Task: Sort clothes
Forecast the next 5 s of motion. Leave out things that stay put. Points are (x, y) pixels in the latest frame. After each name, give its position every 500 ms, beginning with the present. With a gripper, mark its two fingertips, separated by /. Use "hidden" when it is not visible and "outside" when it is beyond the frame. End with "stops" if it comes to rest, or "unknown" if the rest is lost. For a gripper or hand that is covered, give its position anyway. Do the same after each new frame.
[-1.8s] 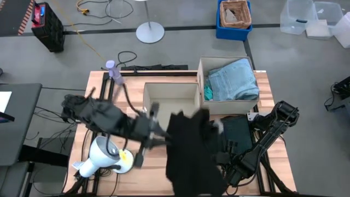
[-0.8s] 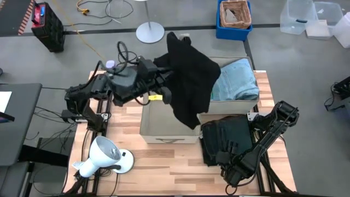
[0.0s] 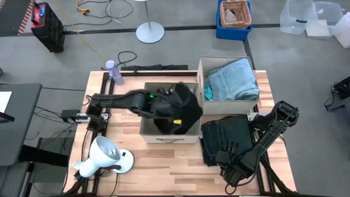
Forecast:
black garment: (178, 110) (170, 126) (171, 123) stops
dark blue jeans: (227, 140) (227, 140) (227, 140) (227, 140) (227, 140) (226, 140) (226, 141) (226, 144) (229, 155) (234, 163) (233, 151)
robot's left gripper: (176, 106)/(177, 106) (173, 124)/(173, 125) (171, 114)/(176, 125) (177, 105)/(182, 117) (176, 112)/(181, 125) (175, 114)/(180, 127) (173, 113)/(178, 126) (170, 111)/(174, 124) stops
robot's right gripper: (219, 160)/(222, 149) (219, 161)/(221, 150) (218, 166)/(220, 155) (222, 170)/(224, 159) (223, 161)/(225, 151) (223, 160)/(224, 149) (220, 155)/(220, 152) (221, 161)/(221, 160) (226, 163)/(226, 161) (235, 156)/(234, 155) (243, 147)/(242, 146)

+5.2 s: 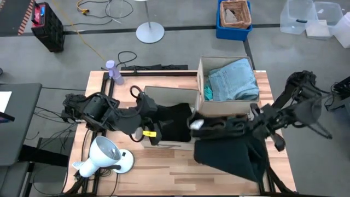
black garment: (172, 123) (169, 121) (167, 120) (165, 118) (163, 116) (163, 114) (163, 114) (163, 114) (163, 114) (165, 115) hidden
dark blue jeans: (231, 143) (214, 118) (199, 108) (185, 97) (170, 86) (161, 77) (154, 61) (148, 68) (154, 84) (167, 96) (163, 99)
grey fabric bin: (168, 118) (166, 117) (165, 114) (163, 112) (161, 111) stops
robot's left gripper: (168, 109)/(173, 121) (152, 96)/(157, 107) (135, 85)/(139, 97) (124, 78)/(128, 89) (123, 78)/(127, 90) (124, 78)/(127, 90) (124, 78)/(127, 90) (120, 74)/(124, 86) stops
robot's right gripper: (242, 135)/(241, 134) (224, 111)/(223, 110) (201, 98)/(201, 97) (185, 71)/(185, 70) (166, 54)/(166, 53) (163, 42)/(163, 41) (155, 38)/(156, 37) (140, 49)/(141, 48) (154, 62)/(155, 61) (174, 82)/(174, 81) (165, 105)/(165, 104)

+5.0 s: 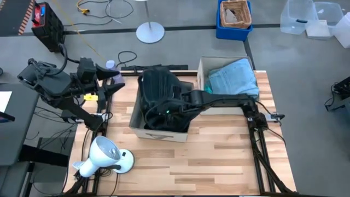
dark blue jeans: (163, 99) (162, 106) (163, 107) (164, 108) (164, 113) stops
robot's left gripper: (121, 73)/(125, 84) (125, 76)/(130, 86) (128, 78)/(133, 88) (131, 81)/(137, 91) (131, 81)/(137, 91) (131, 81)/(137, 91) (137, 85)/(143, 96) (159, 110)/(162, 122) (157, 118)/(157, 118) (141, 118)/(141, 118) (137, 114)/(137, 114)
robot's right gripper: (165, 105)/(165, 104) (163, 122)/(163, 118) (167, 114)/(169, 104) (168, 109)/(168, 109) (167, 120)/(167, 120) (161, 108)/(161, 108) (171, 98)/(171, 98) (171, 119)/(171, 119) (203, 121)/(203, 121) (227, 121)/(227, 121) (233, 119)/(233, 119)

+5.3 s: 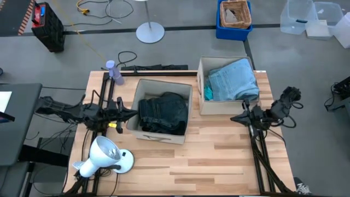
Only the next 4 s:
robot's right gripper: (231, 119)/(231, 119) (224, 127)/(224, 127) (221, 127)/(221, 127) (219, 121)/(219, 121) stops

